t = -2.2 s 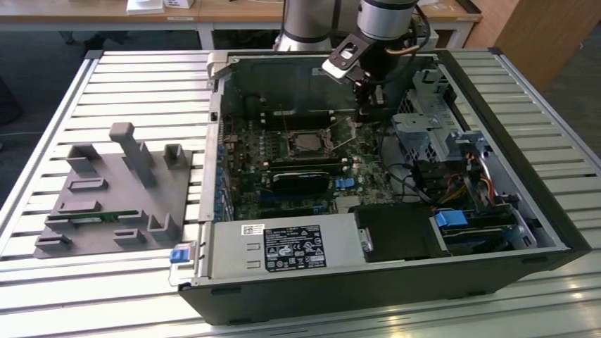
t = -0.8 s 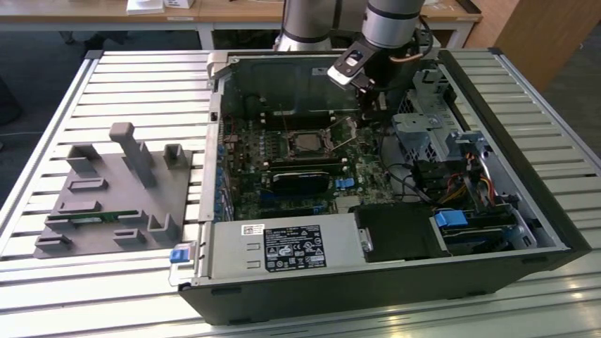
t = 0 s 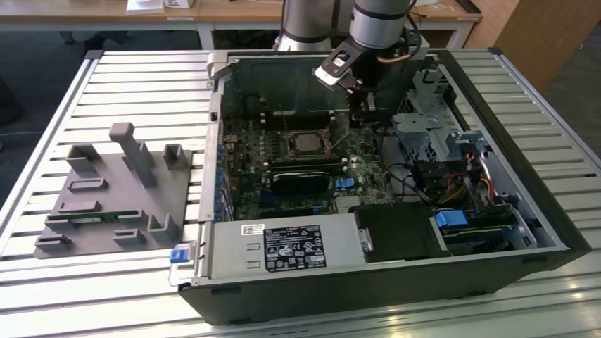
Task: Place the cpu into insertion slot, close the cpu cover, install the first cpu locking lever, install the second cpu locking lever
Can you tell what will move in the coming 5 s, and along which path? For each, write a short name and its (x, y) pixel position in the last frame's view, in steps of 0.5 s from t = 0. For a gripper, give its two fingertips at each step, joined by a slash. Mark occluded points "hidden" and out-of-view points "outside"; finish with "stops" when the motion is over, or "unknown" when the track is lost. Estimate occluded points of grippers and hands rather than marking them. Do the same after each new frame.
metal cpu locking lever: (341, 140) (338, 139) (335, 138) (332, 137) (330, 137) (329, 137) (326, 138) (324, 139) (321, 140) (318, 142) (316, 143)
gripper: (353, 126)/(353, 126) (344, 127)/(344, 126) (339, 127)/(339, 127) (336, 128)/(336, 128) (332, 129)/(332, 129) (329, 130)/(329, 130) (326, 133)/(326, 133) (320, 135)/(320, 135) (313, 137)/(313, 137) (308, 139)/(307, 138) (303, 139)/(303, 139)

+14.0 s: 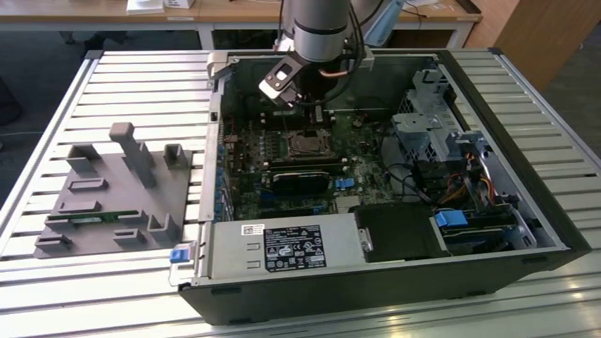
gripper: (309, 135)/(309, 135) (309, 135)/(309, 135) (309, 134)/(309, 134) (310, 132)/(310, 132) (310, 129)/(310, 129) (310, 126)/(310, 126) (311, 122)/(311, 122) (311, 118)/(311, 118) stops

